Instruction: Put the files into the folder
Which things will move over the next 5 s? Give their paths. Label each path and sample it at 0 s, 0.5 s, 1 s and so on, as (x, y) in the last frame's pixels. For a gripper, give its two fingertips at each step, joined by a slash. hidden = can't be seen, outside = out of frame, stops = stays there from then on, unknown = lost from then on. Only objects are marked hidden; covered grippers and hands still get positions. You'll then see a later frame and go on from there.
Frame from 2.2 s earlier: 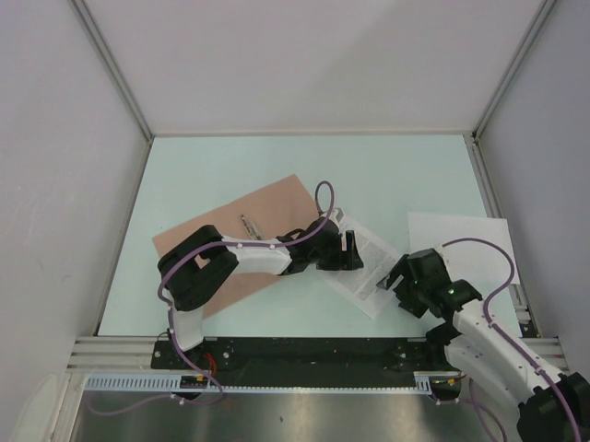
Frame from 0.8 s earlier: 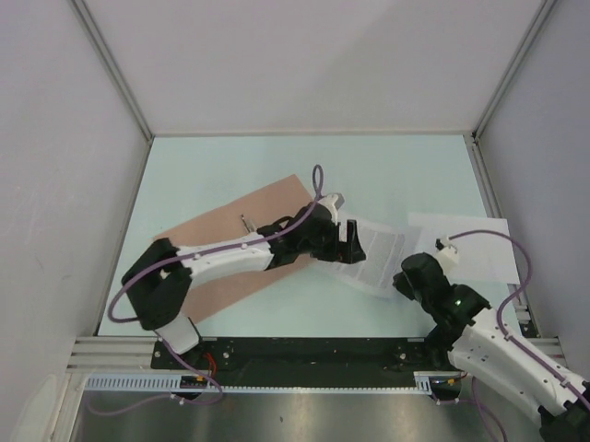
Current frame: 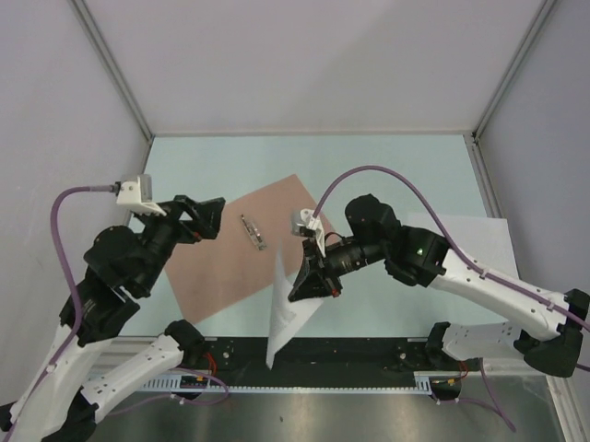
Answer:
tan clip folder: (243, 247) (243, 247) (243, 247) (244, 246) (251, 240) (256, 236) (257, 236) (260, 239) stops
printed paper sheet: (291, 306) (273, 294) (294, 280) (303, 270) (305, 272) (306, 272) (308, 272) (307, 282) stops
robot's left gripper: (189, 198)/(224, 196) (199, 201)/(234, 201) (267, 234)/(295, 237) (286, 258)/(311, 256) (294, 255)/(317, 250) (296, 254)/(319, 248) (299, 254)/(321, 248) (299, 266)/(324, 263) (300, 269)/(325, 267) (303, 267)/(328, 264) (304, 267)/(329, 263)
robot's right gripper: (288, 296)/(288, 296) (310, 267)/(310, 267) (337, 238)/(337, 238) (332, 235)/(339, 232) (339, 244)/(350, 247) (349, 263)/(359, 268) (338, 265)/(345, 272) (359, 226)/(378, 230) (359, 263)/(376, 268) (352, 273)/(365, 279) (344, 270)/(352, 279)

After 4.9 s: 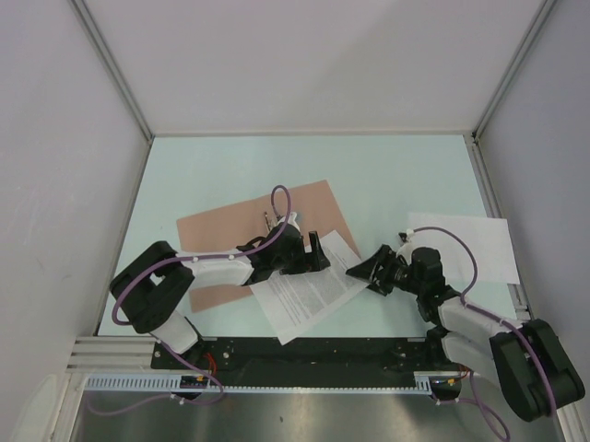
printed paper sheet: (309, 285) (307, 285) (320, 275) (321, 272) (319, 272) (316, 271) (313, 271) (314, 257) (314, 244) (312, 237) (311, 233)
robot's left gripper: (304, 267)/(329, 263) (304, 267)/(329, 263) (293, 260)/(319, 256) (257, 237)/(282, 229) (256, 244)/(281, 237) (255, 248)/(281, 240) stops
robot's right gripper: (346, 271)/(355, 279) (337, 274)/(342, 277) (361, 270)/(361, 270) (355, 242)/(355, 242) (352, 244)/(352, 244) (344, 244)/(344, 244) (340, 241)/(340, 241) (334, 225)/(334, 225) (332, 212)/(332, 212) (328, 205)/(328, 205) (326, 203)/(326, 203)

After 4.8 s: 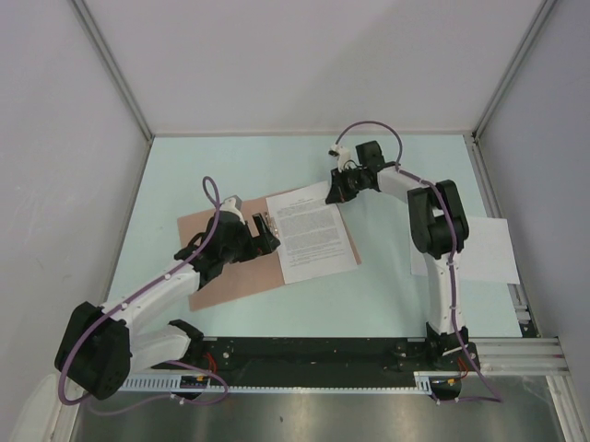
robot's left gripper: (252, 249)/(277, 241) (251, 249)/(277, 241) (251, 249)/(277, 241) (252, 249)/(278, 241) (252, 249)/(278, 241) (249, 245)/(274, 235) (246, 220)/(267, 206) (254, 209)/(272, 193) (258, 208)/(276, 191) (263, 210)/(280, 193) (264, 213)/(281, 196)
robot's right gripper: (327, 202)/(327, 202) (325, 204)/(325, 204) (324, 203)/(324, 203) (324, 200)/(324, 200) (322, 200)/(322, 200) (323, 197)/(338, 192) (317, 199)/(325, 199) (288, 236)/(288, 236) stops

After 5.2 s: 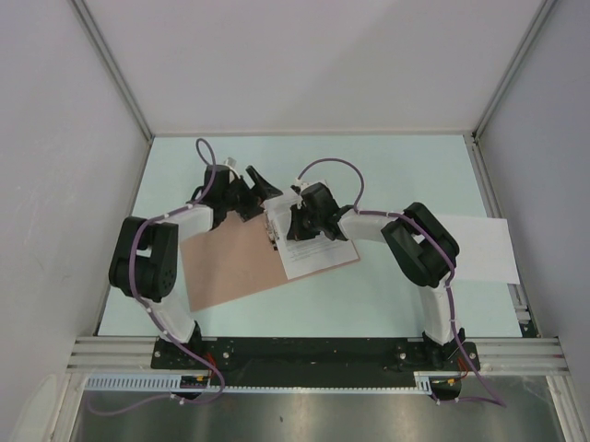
printed paper sheet: (310, 229) (310, 229) (310, 229) (310, 229) (310, 229) (308, 227) (304, 222) (302, 219) (295, 210) stops
robot's left gripper: (265, 210)/(282, 193) (257, 214)/(277, 200) (233, 246)/(254, 228) (233, 254)/(253, 235) (233, 253)/(252, 235) (233, 251)/(253, 234) (240, 246)/(262, 230) (239, 246)/(260, 230) (239, 245)/(260, 229) (237, 245)/(258, 229) (235, 250)/(257, 235)
robot's right gripper: (288, 238)/(288, 238) (284, 240)/(291, 239) (276, 214)/(287, 220) (272, 230)/(276, 233) (268, 232)/(272, 236) (270, 236)/(270, 236) (275, 241)/(275, 241) (281, 242)/(281, 242) (281, 239)/(281, 239) stops

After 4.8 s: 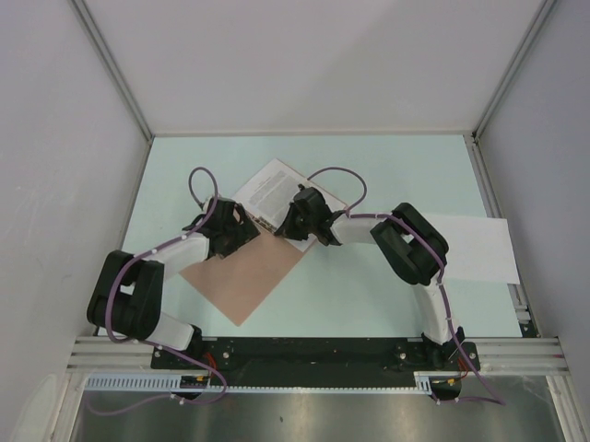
printed paper sheet: (289, 204) (297, 211) (301, 215) stops
printed paper sheet: (462, 248) (462, 248) (462, 248) (462, 248) (461, 247) (450, 248) (421, 252) (416, 255) (416, 251) (414, 251) (411, 253)
robot's left gripper: (235, 248)/(258, 233) (235, 250)/(257, 235) (239, 251)/(263, 239) (258, 264)/(283, 257) (280, 234)/(307, 231) (304, 239)/(329, 239) (342, 222)/(367, 224) (387, 243)/(411, 245) (385, 246)/(409, 243) (384, 253)/(408, 249) (383, 256)/(406, 251)
robot's right gripper: (280, 235)/(280, 235) (278, 241)/(278, 241) (284, 240)/(297, 243) (357, 208)/(381, 216) (429, 238)/(452, 259) (402, 241)/(428, 256) (393, 246)/(417, 264) (431, 273)/(445, 302) (426, 263)/(436, 292) (418, 244)/(427, 271) (413, 250)/(418, 277)

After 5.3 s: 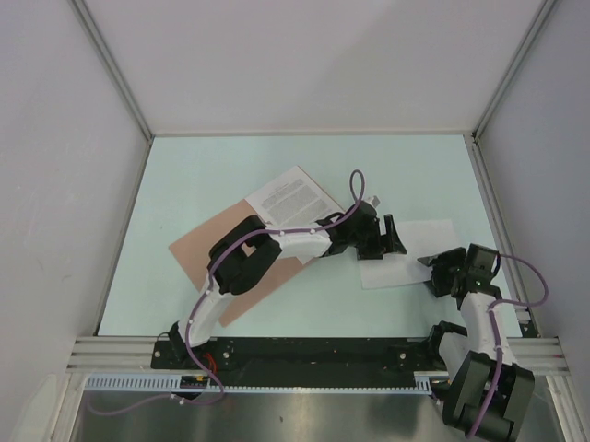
printed paper sheet: (409, 254) (403, 250) (402, 248) (400, 247) (390, 232) (340, 222) (300, 243) (294, 248) stops
robot's left gripper: (382, 258)/(405, 253) (377, 261)/(403, 269) (391, 255)/(413, 279) (394, 251)/(404, 262) (391, 252)/(391, 252) (320, 222)/(320, 222) (274, 258)/(274, 258) (276, 242)/(276, 242) stops
robot's right gripper: (419, 259)/(424, 277) (427, 259)/(427, 259) (428, 250)/(428, 250) (428, 249)/(428, 249) (431, 205)/(445, 228) (388, 201)/(411, 211) (340, 245)/(360, 253) (325, 248)/(340, 260) (315, 253)/(327, 271) (316, 255)/(320, 265) (320, 258)/(321, 262)

